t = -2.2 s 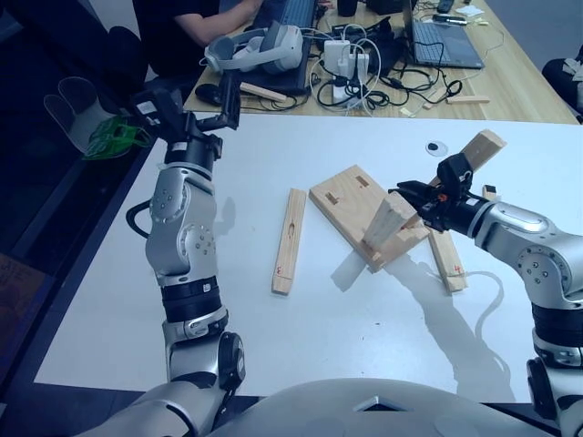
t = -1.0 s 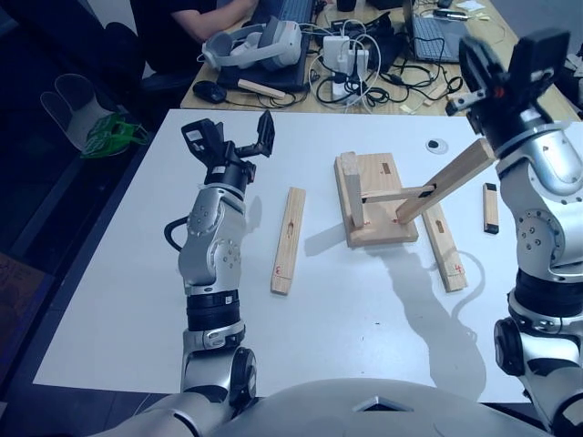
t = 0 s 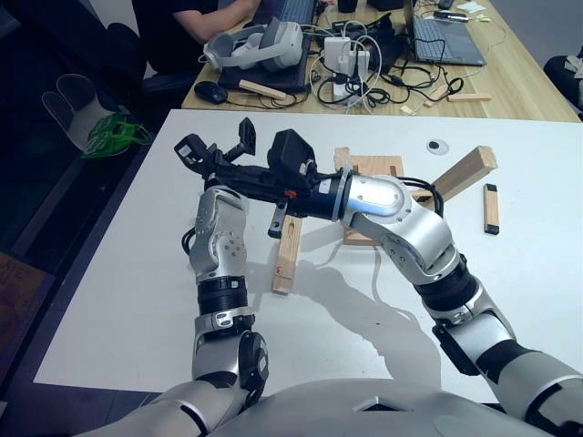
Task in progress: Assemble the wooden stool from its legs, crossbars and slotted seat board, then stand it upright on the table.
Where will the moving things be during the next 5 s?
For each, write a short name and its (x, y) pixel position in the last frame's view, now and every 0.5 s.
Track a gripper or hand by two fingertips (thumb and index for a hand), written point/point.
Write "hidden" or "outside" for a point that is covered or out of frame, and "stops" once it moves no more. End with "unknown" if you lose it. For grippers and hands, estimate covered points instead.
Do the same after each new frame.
wooden stool seat with two joined legs: (399, 189) (427, 187) (455, 185) (449, 188) (442, 189) (431, 186) stops
wooden leg marked 4: (444, 246) (463, 239) (482, 233) (517, 241) (544, 246) (542, 243) (537, 242) (520, 249) (513, 249) (505, 248) (504, 248)
wooden crossbar with black ends: (491, 209) hidden hidden hidden hidden hidden (528, 211) (525, 212) (519, 210) (513, 207) (516, 204)
right gripper: (210, 175)/(213, 170) (342, 163)/(348, 159) (474, 150)/(482, 148) (441, 137)/(447, 133) (415, 127)/(420, 121) outside outside (537, 258)/(543, 251) (525, 247)/(530, 240) (512, 235)/(516, 228) (512, 232)/(519, 225)
human hand on the left: (253, 0)/(264, 0) (254, 0)/(265, 0) (255, 0)/(266, 0) (252, 0)/(263, 0) (252, 0)/(263, 0) (261, 0)/(272, 0) (261, 1)/(273, 0) (263, 3)/(274, 0) stops

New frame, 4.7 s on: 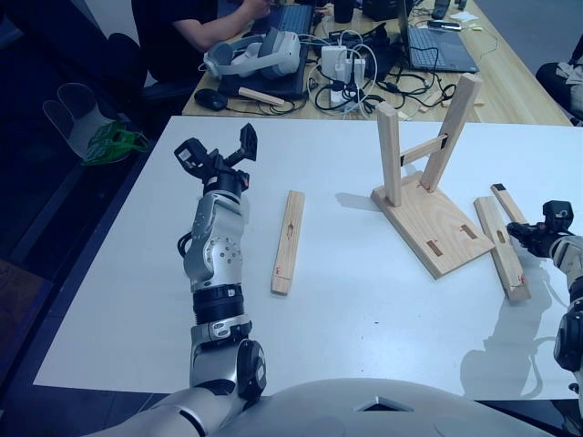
wooden crossbar with black ends: (511, 207) (519, 202) (451, 141) (382, 80) (341, 43) (342, 42) (302, 63) (273, 142) (271, 194) (277, 181) (290, 164)
left gripper: (201, 142)/(250, 123) (200, 144)/(248, 125) (237, 89)/(277, 77) (274, 33)/(306, 29) (294, 0)/(320, 0) (291, 0)/(314, 0) (259, 9)/(280, 15) (249, 105)/(263, 107) (257, 172)/(267, 169) (263, 157)/(274, 155) (273, 140)/(287, 142)
right gripper: (507, 230)/(511, 224) (515, 233)/(525, 225) (454, 178)/(470, 161) (393, 122)/(415, 97) (357, 87)/(382, 58) (360, 86)/(384, 59) (379, 126)/(404, 97) (399, 149)/(429, 128) (406, 145)/(438, 132) (359, 199)/(375, 183) (308, 214)/(313, 202)

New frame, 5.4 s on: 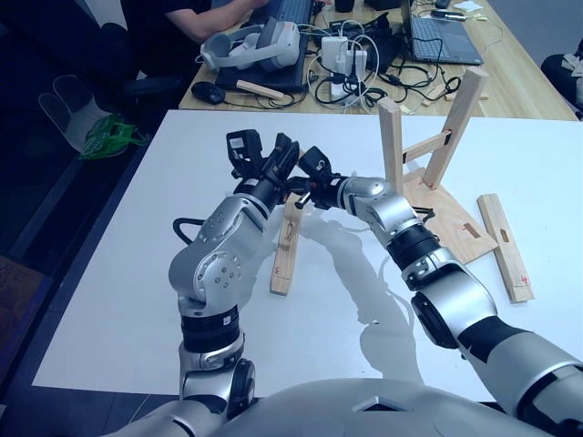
wooden leg marked 3: (288, 241) (289, 241) (289, 241) (288, 239) (284, 235) (281, 231) stops
wooden crossbar with black ends: (302, 160) (283, 187) (280, 205) (281, 206) (281, 205) (281, 203) (284, 202) stops
left gripper: (281, 134)/(297, 142) (273, 161)/(283, 169) (269, 177)/(280, 186) (270, 178)/(281, 188) (273, 179)/(282, 189) (277, 180)/(285, 190) (282, 164)/(295, 174) (272, 100)/(305, 108) (277, 114)/(306, 119) (283, 127)/(306, 131) (285, 125)/(305, 127)
right gripper: (283, 187)/(288, 180) (364, 194)/(368, 189) (394, 188)/(397, 183) (395, 186)/(397, 182) (394, 185)/(396, 180) (392, 183)/(395, 178) (392, 181)/(395, 177) (394, 180)/(397, 176) (392, 179)/(395, 175) stops

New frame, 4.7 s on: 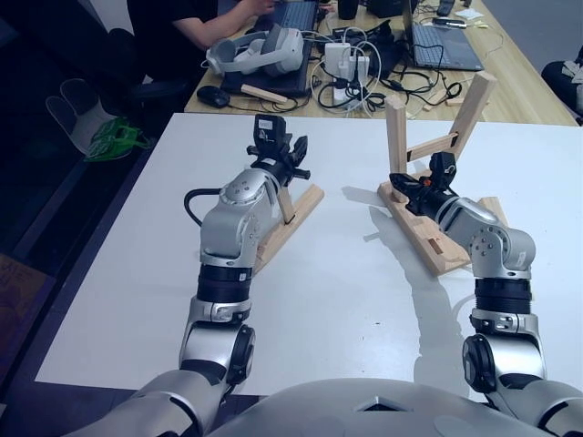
wooden leg marked 3: (285, 229) (285, 228) (286, 227) (286, 227) (287, 227) (293, 229) (302, 232) (301, 231) (293, 222) (276, 161) (269, 102)
wooden crossbar with black ends: (285, 201) (286, 200) (287, 199) (290, 199) (301, 207) (316, 223) (335, 245) (334, 240) (321, 239) (309, 176) (313, 98)
left gripper: (285, 133)/(306, 136) (284, 119)/(304, 121) (283, 106)/(302, 106) (285, 108)/(302, 108) (298, 175)/(308, 177) (304, 208)/(311, 209) (306, 218)/(312, 217) (317, 206)/(329, 209) (316, 199)/(328, 203) (288, 125)/(302, 128) (263, 43)/(279, 42)
right gripper: (389, 178)/(392, 174) (389, 176)/(392, 173) (390, 175)/(393, 171) (390, 174)/(394, 170) (391, 174)/(395, 170) (392, 174)/(395, 170) (392, 173)/(395, 169) (395, 170)/(399, 167) (394, 168)/(398, 165) (433, 188)/(435, 179) (477, 217)/(479, 208)

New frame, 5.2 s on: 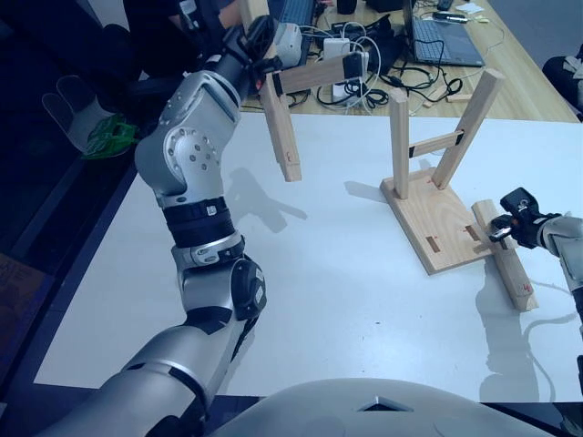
wooden stool seat with two joined legs: (436, 184) (415, 180) (393, 173) (393, 173) (393, 173) (392, 173) (391, 173) (390, 172) (389, 173) (395, 165) (399, 160)
wooden leg marked 3: (271, 87) (269, 76) (276, 75) (293, 78) (304, 96) (305, 139) (316, 149) (326, 160) (332, 166) (343, 157) (349, 152)
wooden crossbar with black ends: (318, 74) (316, 46) (325, 49) (347, 63) (358, 92) (355, 153) (363, 165) (371, 177) (375, 186) (383, 176) (389, 169)
left gripper: (258, 20)/(274, 17) (245, 1)/(260, 4) (250, 8)/(264, 8) (268, 20)/(282, 17) (280, 52)/(295, 48) (290, 110)/(307, 104) (302, 120)/(320, 116) (314, 131)/(334, 128) (323, 137)/(342, 136) (333, 127)/(352, 127) (339, 123)/(357, 122)
right gripper: (489, 227)/(493, 220) (435, 211)/(439, 206) (360, 187)/(364, 183) (299, 180)/(302, 175) (341, 184)/(339, 175) (401, 222)/(405, 218) (416, 201)/(421, 198) (431, 181)/(436, 178) (443, 170)/(448, 168) stops
human hand on the left: outside outside outside (235, 5)/(247, 6) (237, 4)/(249, 7) (237, 11)/(246, 15) (225, 28)/(234, 32) (213, 45)/(222, 50) (208, 50)/(217, 55) (206, 45)/(215, 39) (203, 44)/(212, 38)
human hand on the right: outside outside outside outside outside outside outside (209, 35)/(213, 41) (205, 34)/(210, 41) (194, 33)/(201, 39) (189, 32)/(194, 39)

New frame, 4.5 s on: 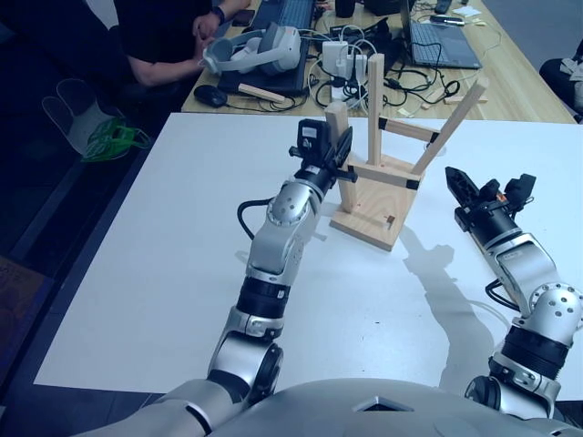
wooden stool seat with two joined legs: (395, 165) (399, 160) (401, 157) stops
wooden leg marked 3: (343, 157) (349, 152) (351, 150) (351, 151) (352, 151) (352, 151) (352, 151) (355, 156) stops
wooden crossbar with black ends: (383, 176) (389, 169) (391, 166) (392, 167) (393, 168) (393, 168) (394, 168) (399, 171) stops
left gripper: (333, 127)/(352, 127) (339, 123)/(357, 122) (333, 110)/(359, 108) (319, 93)/(359, 87) (304, 75)/(360, 66) (328, 110)/(376, 119) (342, 28)/(402, 32) (331, 48)/(385, 58) (317, 12)/(380, 14) (264, 0)/(329, 0) (232, 5)/(295, 0)
right gripper: (445, 169)/(450, 167) (445, 169)/(450, 166) (449, 169)/(454, 166) (454, 169)/(460, 166) (460, 169)/(465, 167) (457, 171)/(463, 169) (454, 172)/(459, 169) (451, 171)/(456, 169) (453, 169)/(458, 167) (479, 219)/(482, 215) (481, 265)/(488, 262)
human hand on the left: (206, 45)/(215, 39) (203, 44)/(212, 38) (201, 42)/(211, 37) (199, 40)/(209, 35) (198, 38)/(208, 34) (198, 38)/(208, 34) (199, 37)/(209, 34) (200, 41)/(201, 32) (200, 39)/(202, 29) (201, 46)/(199, 36) outside
human hand on the right: (194, 33)/(201, 39) (189, 32)/(194, 39) (186, 30)/(191, 37) (185, 27)/(192, 34) (184, 25)/(192, 31) (185, 25)/(192, 31) (199, 29)/(205, 34) (197, 34)/(205, 43) (201, 30)/(208, 38) outside outside

